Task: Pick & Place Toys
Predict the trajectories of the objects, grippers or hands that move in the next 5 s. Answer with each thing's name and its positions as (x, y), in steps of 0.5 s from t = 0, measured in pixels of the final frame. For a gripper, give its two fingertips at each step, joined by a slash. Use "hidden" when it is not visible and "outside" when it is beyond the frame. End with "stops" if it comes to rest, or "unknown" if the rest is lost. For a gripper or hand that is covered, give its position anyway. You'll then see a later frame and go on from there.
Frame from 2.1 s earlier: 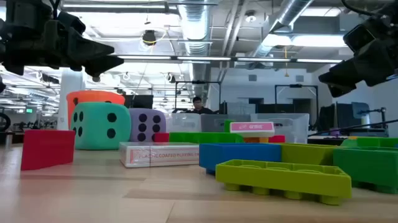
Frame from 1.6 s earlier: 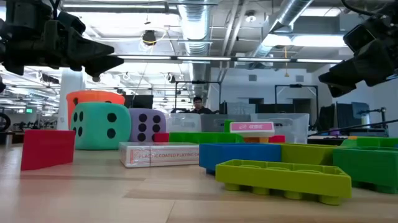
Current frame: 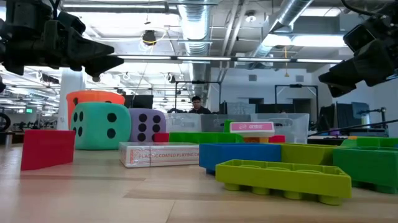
robot's left gripper: (124, 62)/(115, 52) (124, 54)/(115, 36) (124, 65)/(123, 49) (123, 59)/(123, 41) (127, 75)/(125, 52) (128, 72)/(123, 47) (129, 39)/(119, 15) (123, 20)/outside (128, 39)/(123, 18) (128, 37)/(122, 15) (128, 37)/(121, 14)
robot's right gripper: (331, 72)/(320, 79) (324, 76)/(315, 79) (316, 39)/(308, 49) (317, 7)/(308, 19) (258, 55)/(259, 64) (202, 68)/(207, 74) (232, 40)/(238, 44) (222, 80)/(229, 82) (250, 61)/(252, 60) (259, 60)/(262, 56) (250, 135)/(251, 109)

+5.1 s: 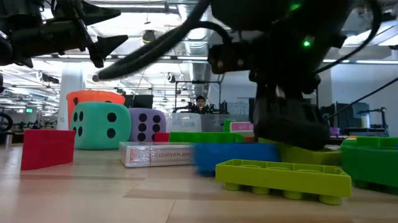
pink and white card box: (252, 129) (252, 129) hidden hidden (218, 58) (227, 20) (265, 60) (269, 100) hidden hidden hidden
blue toy brick: (235, 159) (202, 160) stops
curved lime brick: (302, 156) (266, 154) (250, 156) (251, 153) stops
robot's left gripper: (128, 36)/(121, 14) (128, 36)/(121, 14) (128, 37)/(121, 14) (128, 37)/(121, 14) (129, 40)/(122, 18) (130, 49)/(125, 28) (131, 58)/(126, 37) (129, 75)/(126, 55) (128, 70)/(131, 55) (128, 57)/(129, 37) (128, 55)/(129, 37)
robot's right gripper: (254, 148)/(255, 120) (250, 148)/(255, 121) (246, 148)/(252, 124) (249, 132)/(251, 127) (206, 44)/(211, 42) (222, 7)/(227, 7) (274, 61)/(278, 60) (263, 103)/(268, 101) (243, 56)/(261, 58) outside (285, 29)/(297, 38)

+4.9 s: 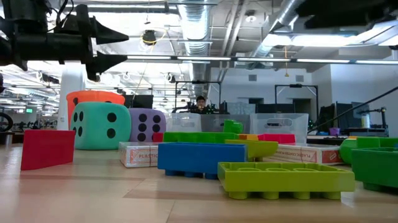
long bright green brick: (201, 139) (201, 139) (201, 139) (201, 139) (201, 139) (201, 139) (201, 139) (207, 139) (208, 139) (208, 131) (215, 117)
red toy brick: (175, 139) (175, 139) (175, 139) (175, 139) (175, 139) hidden hidden (189, 139) stops
robot's left gripper: (128, 57)/(129, 39) (131, 53)/(123, 34) (133, 67)/(126, 50) (134, 55)/(126, 36) stops
robot's right gripper: (294, 16)/(303, 28) (253, 67)/(276, 64) (239, 95)/(258, 85) (205, 105)/(220, 111) (203, 110)/(217, 121) (201, 111)/(214, 118) (169, 140)/(187, 140) (182, 134)/(202, 127) (196, 154)/(216, 150) (198, 151)/(207, 149) (207, 62)/(217, 63)

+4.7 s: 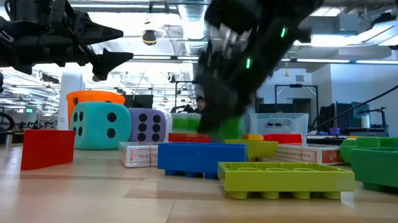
long bright green brick: (208, 126) (220, 111) (232, 96) hidden hidden hidden hidden hidden hidden hidden hidden
robot's left gripper: (133, 55)/(124, 35) (133, 54)/(124, 34) (133, 60)/(125, 39) (127, 90)/(123, 69) (132, 72)/(125, 49) (139, 22)/outside (165, 31)/(156, 9) (185, 79)/(191, 70) (183, 92)/(198, 85) (182, 110)/(199, 104) (183, 128)/(201, 124)
robot's right gripper: (199, 129)/(208, 128) (220, 56)/(230, 54) (233, 83)/(243, 80) (217, 80)/(230, 78) (204, 49)/(217, 46) (234, 53)/(251, 55) (235, 80)/(253, 79) (234, 81)/(252, 80) (233, 77)/(249, 73) (235, 58)/(249, 52) (234, 58)/(249, 53)

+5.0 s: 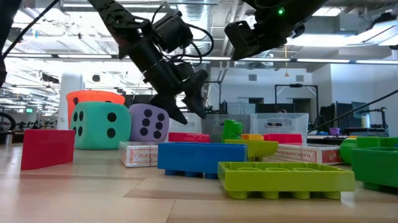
red toy brick: (189, 139) (189, 139) (189, 139) (190, 139) (190, 139) (190, 139) (190, 139) (189, 139) (188, 139) (194, 123) (202, 80)
teal foam die: (101, 126) (44, 124) stops
purple foam die: (147, 125) (101, 126) stops
robot's left gripper: (183, 128)/(201, 124) (153, 121)/(169, 117) (171, 122)/(188, 118) (172, 133)/(189, 130) (175, 131)/(198, 125) (179, 131)/(203, 124) (176, 147)/(201, 143) (168, 151)/(192, 149) (167, 151)/(182, 152) (172, 145)/(182, 148) (188, 72)/(198, 69)
robot's right gripper: (234, 58)/(249, 53) (234, 59)/(248, 54) (234, 60)/(248, 56) (234, 59)/(249, 56) (233, 61)/(248, 57) (233, 61)/(248, 57) (234, 61)/(248, 57) (233, 61)/(248, 57) (236, 60)/(251, 57) (240, 52)/(256, 50) (245, 32)/(261, 32)

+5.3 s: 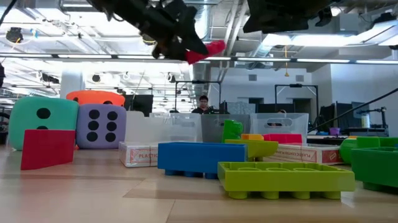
red toy brick: (206, 51) (220, 71) (226, 104) (222, 136) stops
small green block: (233, 132) (233, 132) (233, 132) (233, 132) (233, 132) (233, 132) (234, 132) (236, 132) (238, 132) (241, 136) (243, 139)
clear plastic bin: (176, 128) (176, 128) (176, 128) (176, 128) (176, 128) (176, 128) (176, 128) (175, 126) (175, 125) (176, 122) (177, 120)
robot's left gripper: (197, 61)/(207, 55) (217, 82)/(226, 72) (219, 81)/(229, 68) (234, 81)/(236, 68) (227, 95)/(232, 95) (220, 102)/(225, 104) (222, 122)/(230, 125) (226, 122)/(232, 123) (229, 127)/(233, 125) (232, 118)/(238, 118) (239, 105)/(245, 102)
robot's right gripper: (245, 30)/(262, 31) (246, 30)/(263, 32) (245, 34)/(261, 35) (245, 36)/(262, 36) (246, 39)/(262, 39) (246, 43)/(262, 43) (246, 43)/(262, 43) stops

